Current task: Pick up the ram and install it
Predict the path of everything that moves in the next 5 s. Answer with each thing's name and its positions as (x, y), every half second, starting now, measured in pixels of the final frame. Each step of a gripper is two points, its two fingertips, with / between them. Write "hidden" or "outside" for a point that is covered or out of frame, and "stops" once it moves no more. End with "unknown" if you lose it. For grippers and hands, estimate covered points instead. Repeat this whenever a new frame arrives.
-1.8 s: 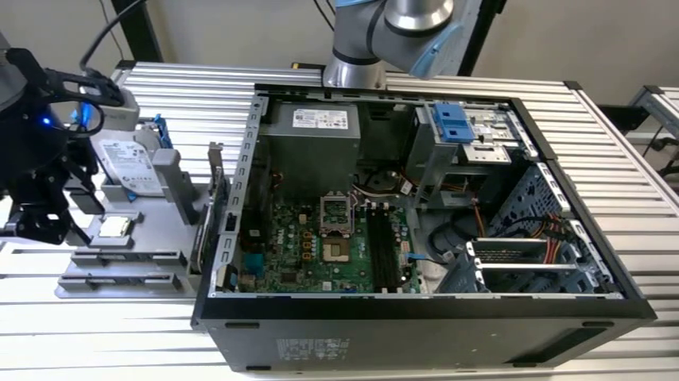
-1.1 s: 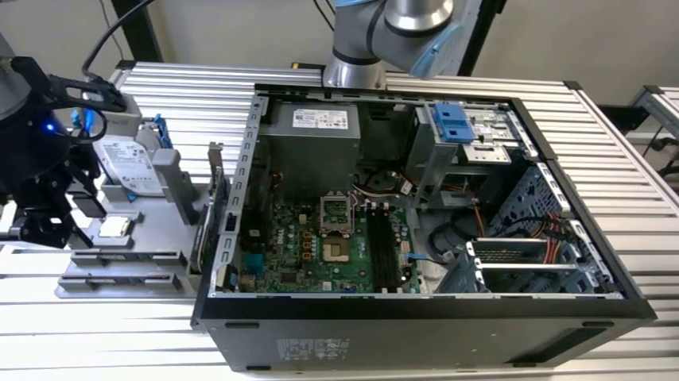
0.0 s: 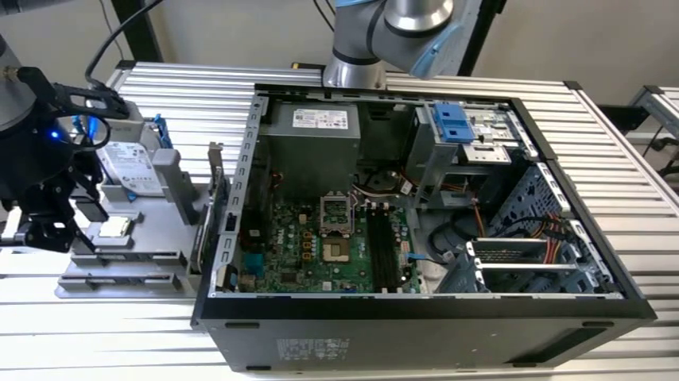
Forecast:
gripper: (101, 198)/(72, 263) (102, 200)/(74, 264) (103, 201)/(75, 266) (104, 203)/(76, 267) (105, 204)/(78, 268) (106, 206)/(79, 270) (107, 208)/(80, 271) (109, 210)/(82, 274) (108, 212)/(82, 275) (109, 214)/(83, 278) (110, 217)/(84, 281)

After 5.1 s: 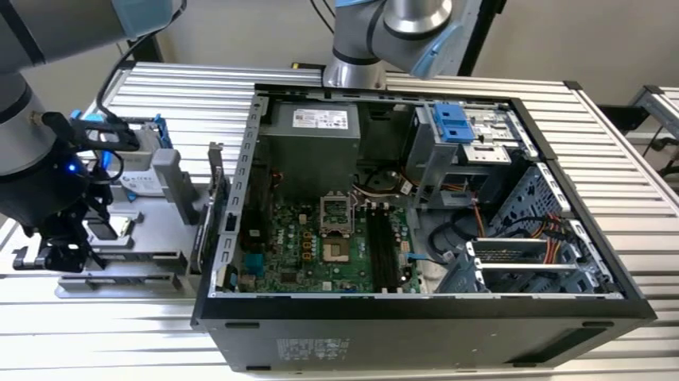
gripper: (110, 218)/(84, 281) (111, 220)/(86, 283) (112, 222)/(86, 286) (112, 225)/(87, 289) (113, 227)/(89, 291) (115, 229)/(90, 293) (116, 231)/(92, 294) (117, 233)/(93, 296) (119, 235)/(95, 298) (120, 238)/(97, 300) (122, 240)/(99, 302)

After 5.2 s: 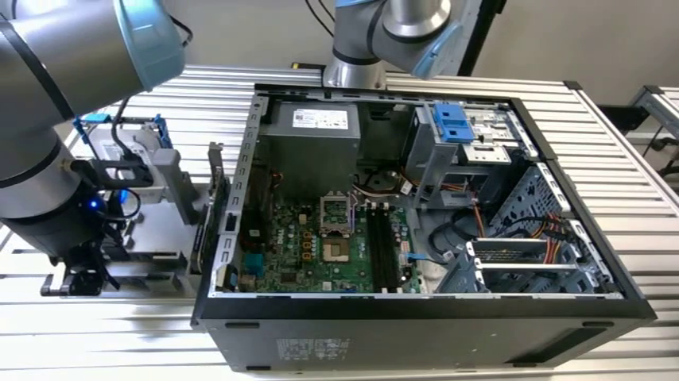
gripper: (122, 241)/(100, 303) (124, 243)/(102, 304) (125, 244)/(103, 305) (126, 246)/(103, 307) (127, 247)/(104, 307) (127, 247)/(105, 308) (127, 248)/(105, 309) (127, 248)/(105, 309) (127, 248)/(105, 309) (121, 281)/(121, 281) (121, 281)/(121, 281)

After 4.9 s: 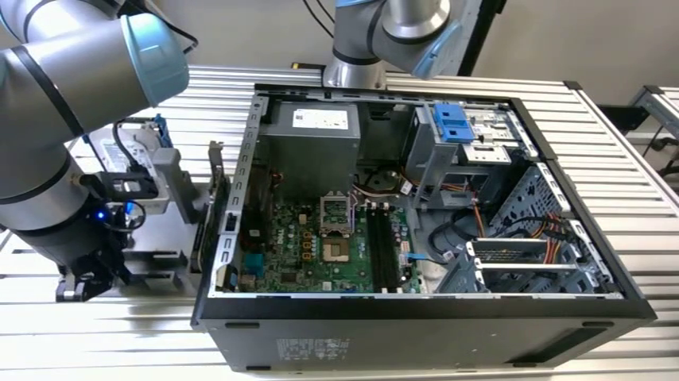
RAM stick: (117, 278) (117, 278) (116, 278) (116, 276) (115, 275) (114, 274) (112, 272) (112, 270) stops
gripper: (121, 281)/(121, 281) (121, 281)/(121, 281) (120, 281)/(120, 281) (119, 279)/(119, 279) (118, 278)/(118, 278) (117, 276)/(117, 276) (115, 275)/(115, 275) (114, 273)/(114, 273) stops

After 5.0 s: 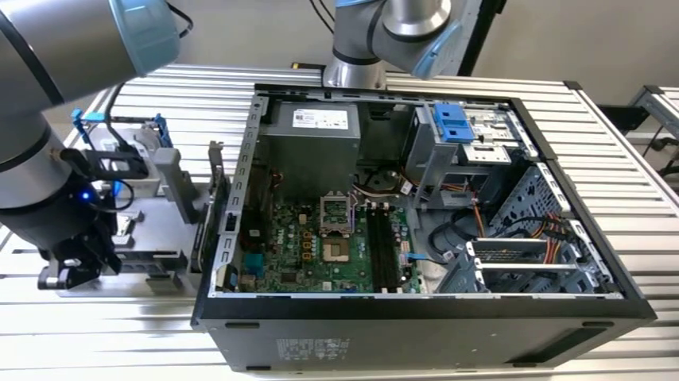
RAM stick: (109, 267) (108, 266) (107, 265) (106, 263) (105, 262) (104, 260) (103, 259) (102, 257) (101, 256) stops
gripper: (111, 269)/(111, 269) (110, 268)/(110, 268) (109, 267)/(109, 267) (108, 266)/(108, 266) (106, 264)/(106, 264) (105, 263)/(105, 263) (104, 261)/(104, 261) (103, 259)/(103, 259) (101, 258)/(101, 258) stops

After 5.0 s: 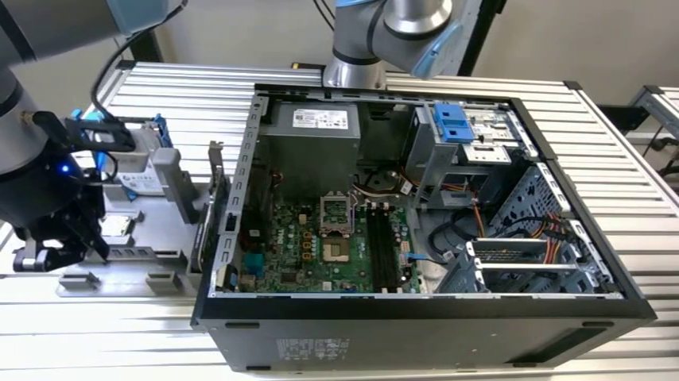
RAM stick: (99, 253) (98, 251) (97, 250) (95, 249) (95, 247) (94, 246) (93, 244) (91, 241) (90, 239) stops
gripper: (98, 254)/(98, 254) (97, 253)/(97, 253) (96, 251)/(96, 251) (95, 250)/(95, 250) (94, 249)/(94, 249) (93, 247)/(93, 247) (91, 246)/(91, 246) (89, 244)/(89, 244) (88, 241)/(88, 241) (86, 239)/(86, 239) (84, 237)/(84, 237)

